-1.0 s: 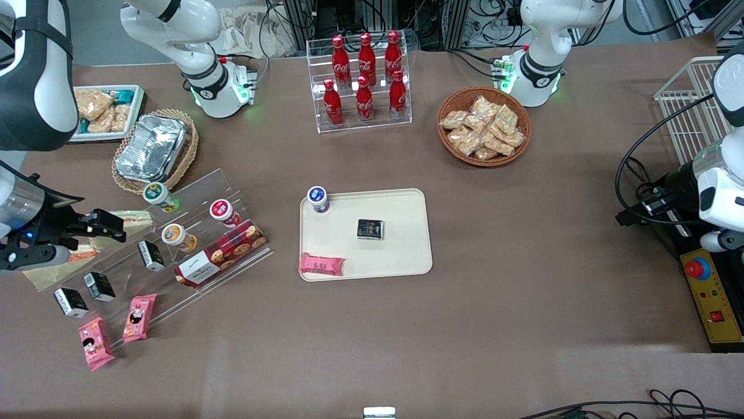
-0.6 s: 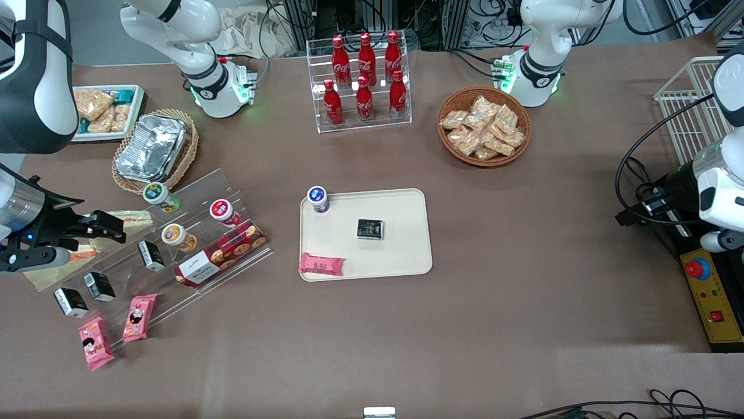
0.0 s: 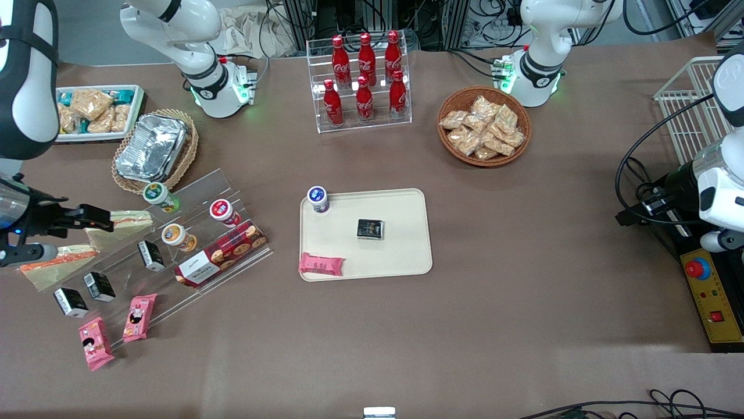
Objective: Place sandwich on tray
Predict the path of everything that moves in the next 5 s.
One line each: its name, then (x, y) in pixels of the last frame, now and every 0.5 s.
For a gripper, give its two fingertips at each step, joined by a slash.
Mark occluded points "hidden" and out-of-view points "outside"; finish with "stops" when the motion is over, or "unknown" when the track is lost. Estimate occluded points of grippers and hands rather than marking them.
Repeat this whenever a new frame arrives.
triangular wrapped sandwich: (53, 265) (53, 265) (53, 265) (53, 265) (53, 265) (53, 265) (53, 265) (53, 265) (45, 264) (41, 262) (83, 265)
gripper: (68, 233)/(111, 228) (55, 232)/(98, 227) (31, 227)/(72, 227) (13, 222)/(42, 241) (22, 235)/(38, 263) (27, 245)/(39, 272) (32, 252)/(40, 275) (31, 256)/(37, 271) (22, 260)/(27, 267) (14, 259)/(18, 263) (63, 262)/(69, 264)

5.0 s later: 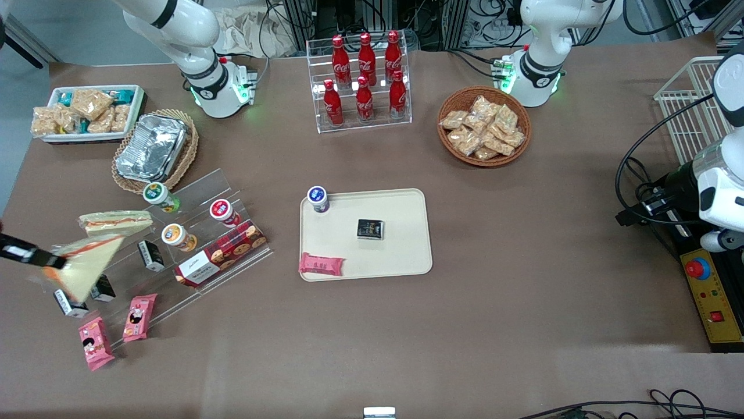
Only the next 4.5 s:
triangular wrapped sandwich: (83, 265) (225, 252) (307, 248) (354, 250) (367, 261) (375, 259) stops
gripper: (63, 262)/(69, 264) (206, 249)/(213, 246) (297, 247)/(303, 241) (351, 244)/(354, 238) (366, 260)/(368, 255) (376, 258)/(378, 251) (370, 266)/(383, 241) (301, 281)/(329, 253) (208, 262)/(247, 245) (116, 236)/(158, 232)

